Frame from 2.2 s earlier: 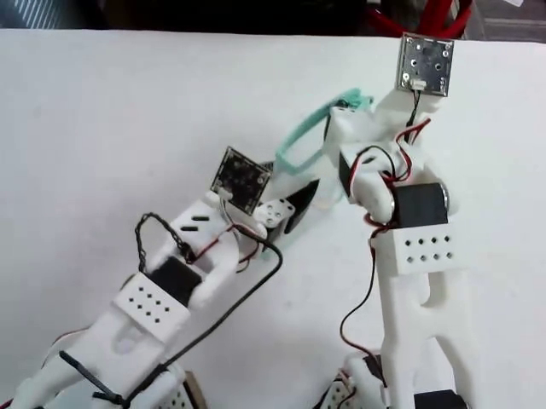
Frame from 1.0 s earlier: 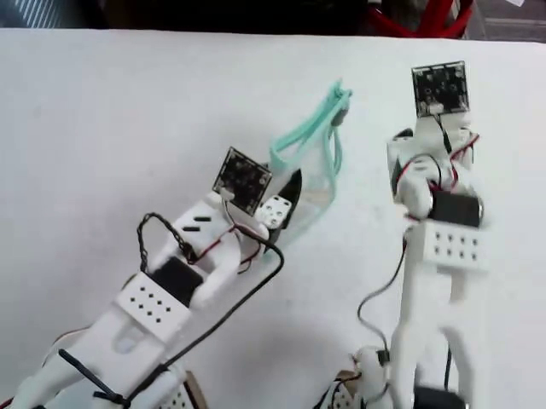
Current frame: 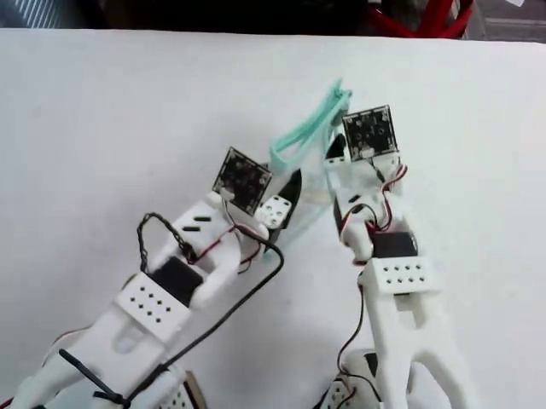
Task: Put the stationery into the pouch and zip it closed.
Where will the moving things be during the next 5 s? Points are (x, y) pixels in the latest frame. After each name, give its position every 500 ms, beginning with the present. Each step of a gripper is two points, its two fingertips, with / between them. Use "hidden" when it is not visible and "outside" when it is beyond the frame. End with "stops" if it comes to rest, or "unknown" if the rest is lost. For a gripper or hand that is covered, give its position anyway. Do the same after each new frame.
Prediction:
translucent pouch with teal zipper: (305, 165) (305, 164) (304, 162) (303, 160) (303, 160) (302, 161) (302, 160) (300, 157) (296, 158) (290, 170) (292, 195)
left gripper: (288, 163)/(300, 168) (287, 162)/(299, 167) (286, 161)/(298, 166) (286, 160)/(297, 165) (287, 160)/(298, 166) (283, 158)/(306, 167) (279, 156)/(311, 164) (277, 153)/(301, 153) (280, 156)/(299, 158) (269, 166)/(288, 169) (264, 184)/(310, 196)
right gripper: (340, 133)/(351, 131) (339, 115)/(354, 113) (340, 102)/(357, 100) (343, 95)/(359, 93) (353, 84)/(365, 78) (343, 101)/(355, 98) (333, 117)/(345, 114) (323, 123)/(337, 119) (316, 127)/(331, 123) (338, 133)/(348, 129) (342, 136)/(352, 132)

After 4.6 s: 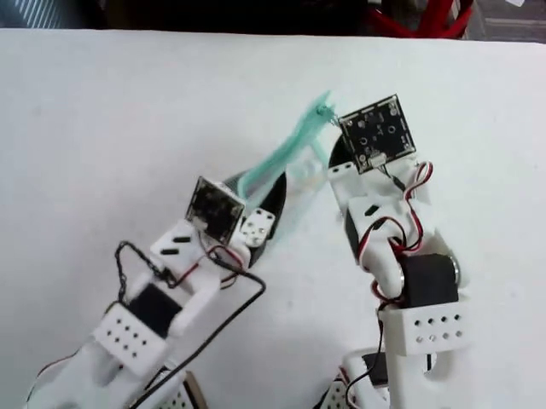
translucent pouch with teal zipper: (288, 172) (293, 201) (301, 205) (309, 209) (316, 198) (318, 185) (324, 171) (331, 173) (339, 167) stops
left gripper: (266, 168)/(285, 171) (264, 187)/(317, 203) (268, 204)/(315, 219) (272, 220)/(313, 236) (280, 207)/(314, 222) (287, 190)/(312, 201) (297, 175)/(316, 184) (303, 175)/(322, 185) (304, 175)/(323, 188) stops
right gripper: (342, 134)/(352, 130) (342, 136)/(352, 133) (371, 130)/(380, 127) (399, 123)/(409, 120) (395, 123)/(406, 120) (382, 129)/(394, 125) (373, 136)/(386, 132) (362, 146)/(376, 141) (352, 164)/(366, 160) (337, 178)/(352, 173) (316, 196)/(331, 189)

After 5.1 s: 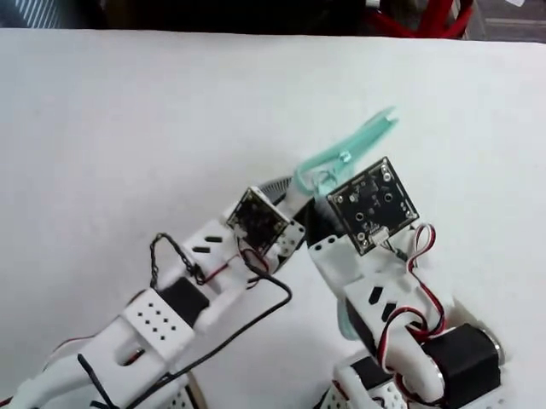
translucent pouch with teal zipper: (340, 164) (345, 166) (347, 167) (346, 169) (337, 166) (328, 163) (319, 160) (327, 164) (321, 160) (325, 164) (328, 166)
left gripper: (305, 176)/(323, 190) (307, 178)/(324, 193) (310, 179)/(326, 195) (314, 180)/(328, 196) (307, 179)/(321, 193) (299, 179)/(314, 189) (292, 178)/(307, 186) (298, 182)/(312, 193) (292, 180)/(307, 188) (295, 182)/(311, 193) (298, 184)/(313, 195)
right gripper: (311, 199)/(326, 193) (308, 229)/(325, 220) (301, 255)/(320, 242) (289, 276)/(308, 257) (290, 248)/(318, 226) (291, 219)/(328, 195) (292, 191)/(339, 164) (279, 230)/(322, 185) (275, 229)/(304, 187) (276, 225)/(288, 209) (276, 237)/(284, 228)

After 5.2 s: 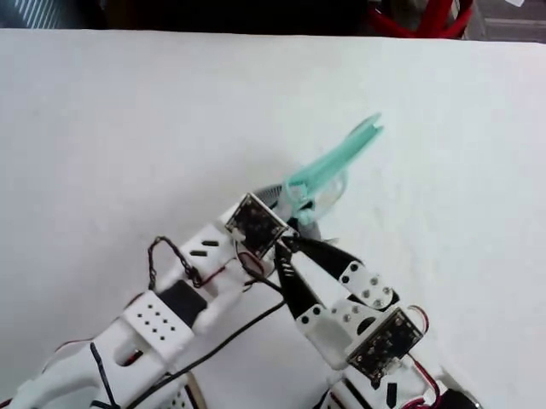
translucent pouch with teal zipper: (329, 166) (279, 138) (227, 95) (254, 124) (253, 101) (288, 153) (286, 191) (276, 243) (270, 265) stops
left gripper: (299, 184)/(314, 196) (253, 156)/(265, 163) (200, 114)/(212, 120) (230, 135)/(243, 143) (235, 107)/(247, 115) (288, 152)/(316, 176) (291, 170)/(326, 200) (285, 161)/(325, 188) (210, 186)/(244, 207) (119, 226)/(142, 240) (137, 238)/(163, 251)
right gripper: (276, 241)/(283, 236) (370, 175)/(378, 175) (363, 172)/(369, 172) (362, 173)/(368, 173) (359, 176)/(366, 176) (363, 176)/(369, 176) (362, 175)/(369, 175) (361, 174)/(368, 174) (371, 180)/(378, 180) (383, 187)/(390, 187) (347, 251)/(356, 251)

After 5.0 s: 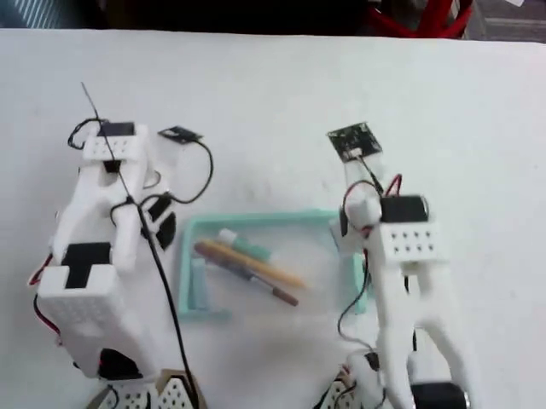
translucent pouch with teal zipper: (272, 265) (275, 265) (278, 266) (279, 267) (280, 267) (280, 268) (279, 268) (280, 268) (279, 267) (279, 267) (275, 240)
left gripper: (137, 238)/(163, 251) (153, 239)/(180, 251) (153, 231)/(183, 242) (180, 238)/(208, 245) (204, 246)/(225, 252) (202, 247)/(220, 252) (194, 244)/(209, 247) (176, 199)/(206, 203) (138, 199)/(173, 202) (96, 213)/(133, 215) (101, 220)/(139, 222)
right gripper: (347, 251)/(356, 251) (339, 252)/(347, 251) (336, 255)/(345, 254) (334, 256)/(343, 255) (334, 256)/(343, 255) (334, 257)/(343, 256) (335, 257)/(344, 256) (333, 266)/(342, 263) (318, 307)/(325, 302) (300, 355)/(304, 349) (280, 309)/(283, 302)

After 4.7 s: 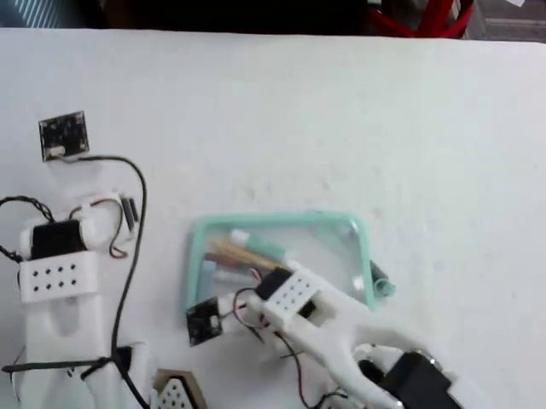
translucent pouch with teal zipper: (279, 266) (272, 223) (272, 223) (271, 212) (270, 205) stops
left gripper: (100, 219)/(137, 222) (102, 221)/(141, 222) (98, 222)/(136, 223) (106, 210)/(143, 210) (100, 165)/(135, 164) (84, 122)/(114, 118) (84, 153)/(112, 150) (84, 185)/(110, 181) (108, 207)/(132, 205) (132, 232)/(156, 232) (142, 279)/(164, 283)
right gripper: (285, 349)/(288, 343) (276, 283)/(279, 275) (239, 294)/(241, 286) (279, 239)/(284, 233) (327, 190)/(334, 186) (379, 178)/(386, 176) (418, 207)/(425, 206) (456, 237)/(464, 237) (412, 225)/(420, 226) (362, 218)/(369, 219) (367, 270)/(374, 270)

